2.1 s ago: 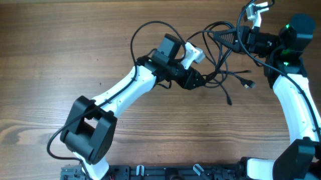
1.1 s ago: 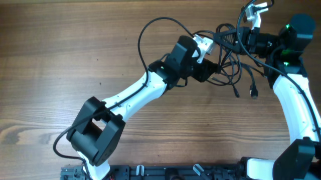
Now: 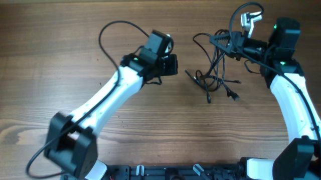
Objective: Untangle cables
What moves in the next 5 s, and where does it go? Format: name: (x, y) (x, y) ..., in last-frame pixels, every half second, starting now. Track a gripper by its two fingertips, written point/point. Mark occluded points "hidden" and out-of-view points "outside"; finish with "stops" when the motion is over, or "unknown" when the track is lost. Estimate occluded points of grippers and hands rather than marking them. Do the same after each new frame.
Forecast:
thick black cable: (213, 65) (205, 70) (196, 77) (196, 74) (197, 73) (199, 69) (197, 67) (190, 68) (188, 61) (184, 51) (184, 44)
black cable with gold plug: (217, 69) (208, 74) (199, 81) (199, 79) (201, 77) (202, 72) (201, 70) (192, 71) (190, 64) (186, 53) (185, 47)
thin black cable: (213, 70) (205, 76) (195, 84) (196, 82) (198, 80) (200, 75) (198, 74) (191, 76) (189, 68) (186, 58) (186, 50)
robot's left gripper: (174, 65)/(175, 65) (166, 63)/(169, 62) (149, 62)/(153, 61) (159, 63)/(168, 63) (184, 68)/(193, 70) (192, 63)/(198, 69) (205, 65)/(207, 68) (194, 48)/(194, 48) (196, 40)/(196, 40) (188, 31)/(188, 31) (187, 43)/(187, 43)
robot's right gripper: (210, 39)/(210, 39) (205, 41)/(206, 41) (182, 59)/(183, 59) (191, 52)/(192, 53) (195, 49)/(195, 49) (197, 41)/(198, 41) (194, 39)/(194, 39) (214, 28)/(227, 36) (192, 46)/(206, 38) (178, 48)/(184, 45) (192, 29)/(192, 29)

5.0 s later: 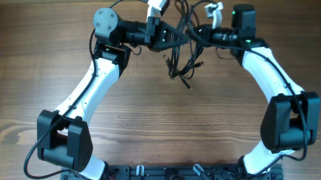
thick black cable: (183, 44) (195, 40) (197, 44) (194, 64) (186, 71) (183, 75) (183, 75) (183, 75) (179, 74) (174, 73) (169, 71)
black cable with gold plug: (185, 47) (196, 42) (200, 45) (201, 65) (205, 70) (215, 73) (215, 73) (215, 73) (212, 71) (209, 69) (204, 68)
thin black cable: (185, 51) (199, 43) (205, 46) (209, 67) (212, 73) (214, 74) (214, 74) (214, 74) (212, 73) (211, 72) (206, 71)
robot's left gripper: (187, 42)/(187, 42) (176, 50)/(176, 50) (168, 40)/(168, 40) (162, 62)/(162, 62) (126, 61)/(145, 59) (138, 67)/(154, 65) (152, 51)/(167, 55) (156, 51)/(168, 58) (158, 57)/(165, 62) (155, 66)/(155, 66) (145, 46)/(145, 46)
robot's right gripper: (189, 31)/(189, 31) (221, 17)/(221, 18) (246, 21)/(247, 21) (236, 42)/(237, 42) (244, 37)/(258, 43) (231, 36)/(245, 41) (231, 38)/(244, 44) (230, 39)/(244, 45) (231, 40)/(244, 46) (230, 40)/(244, 46) (217, 41)/(231, 44)

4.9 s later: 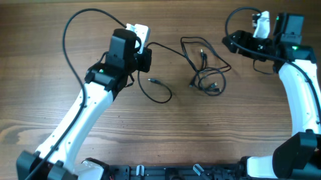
thick black cable: (170, 71) (164, 67) (150, 58) (130, 74) (86, 76) (98, 74) (56, 49) (100, 52) (141, 57) (149, 60) (184, 44)
black cable with gold plug: (207, 67) (190, 69) (181, 67) stops
thin black cable: (209, 71) (192, 73) (183, 73) stops
robot's left gripper: (146, 50)/(146, 50) (145, 32)/(145, 33) (135, 30)/(135, 30) (109, 48)/(109, 48) (48, 58)/(48, 58) (69, 42)/(69, 42) outside (84, 26)/(84, 26) (143, 20)/(143, 20) (144, 21)/(144, 21) (91, 29)/(118, 21)
robot's right gripper: (222, 40)/(236, 45) (205, 40)/(219, 41) (194, 39)/(207, 41) (194, 39)/(206, 41) (196, 43)/(208, 45) (222, 48)/(241, 46) (222, 47)/(241, 46) (217, 46)/(234, 46) (183, 45)/(195, 31) (175, 32)/(176, 30) outside

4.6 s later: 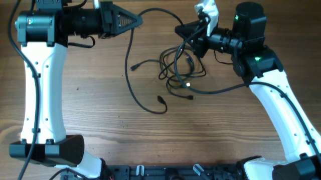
thick black cable: (149, 61) (193, 40) (243, 24) (300, 34) (294, 44) (288, 36) stops
robot's left gripper: (141, 21)/(141, 21) (90, 30)/(116, 22) (91, 35)/(117, 28) (108, 39)/(135, 35) (112, 40)/(140, 37) (120, 36)/(144, 33) (146, 53)/(164, 57) (172, 65)/(184, 74) (175, 71)/(183, 78) (175, 78)/(181, 83) (181, 76)/(184, 79)
robot's right gripper: (176, 29)/(177, 29) outside outside outside (320, 12)/outside outside outside/(299, 9) (275, 5)/(293, 16) (276, 5)/(294, 16) (274, 7)/(292, 18) (275, 8)/(291, 19)

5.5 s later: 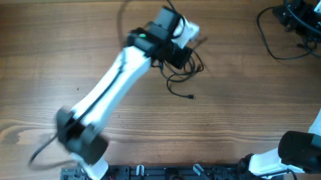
black cable with gold plug: (181, 60) (167, 36) (135, 66) (138, 77) (134, 70) (131, 63) (127, 55) (108, 54) (97, 56) (95, 57) (103, 50)
thin black cable: (183, 71) (183, 69) (178, 69) (178, 69) (175, 72) (171, 75) (167, 79) (166, 80) (165, 82) (164, 84) (169, 74)
robot's left gripper: (189, 57)/(189, 57) (150, 9)/(150, 9) (121, 52)/(121, 52) (128, 67)/(128, 67) (108, 44)/(108, 44) (96, 49)/(96, 49) (104, 47)/(104, 47) (91, 41)/(91, 41) (69, 42)/(69, 42) (69, 44)/(69, 44) (70, 47)/(70, 47)
robot's right gripper: (274, 10)/(290, 20) (235, 15)/(253, 19) (200, 23)/(219, 21) (201, 23)/(221, 20) (179, 43)/(198, 35) (172, 52)/(190, 42) (166, 56)/(182, 48) (144, 66)/(156, 64) (135, 84)/(146, 83) (130, 81)/(138, 79) (133, 82)/(134, 82)

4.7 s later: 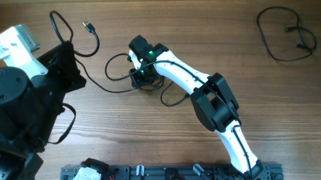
black cable with gold plug: (95, 58) (109, 45) (122, 36) (119, 51) (120, 63) (130, 83) (131, 88) stops
thin black cable: (164, 84) (173, 67) (183, 53) (180, 57) (174, 60) stops
robot's left gripper: (69, 44)/(69, 44) (75, 52)/(76, 52) (82, 45)/(82, 45) (76, 46)/(76, 46) (93, 56)/(93, 56) (124, 80)/(151, 78) (77, 59)/(103, 45) (56, 74)/(77, 55) (63, 77)/(82, 60) (62, 77)/(82, 60) (49, 79)/(68, 61)
robot's right gripper: (133, 85)/(139, 83) (138, 61)/(139, 61) (189, 15)/(189, 15) (204, 35)/(211, 38) (160, 43)/(171, 42) (175, 30)/(186, 32) (152, 41)/(164, 41) (112, 75)/(125, 73) (112, 77)/(125, 76) (107, 78)/(119, 79) (95, 84)/(105, 85)

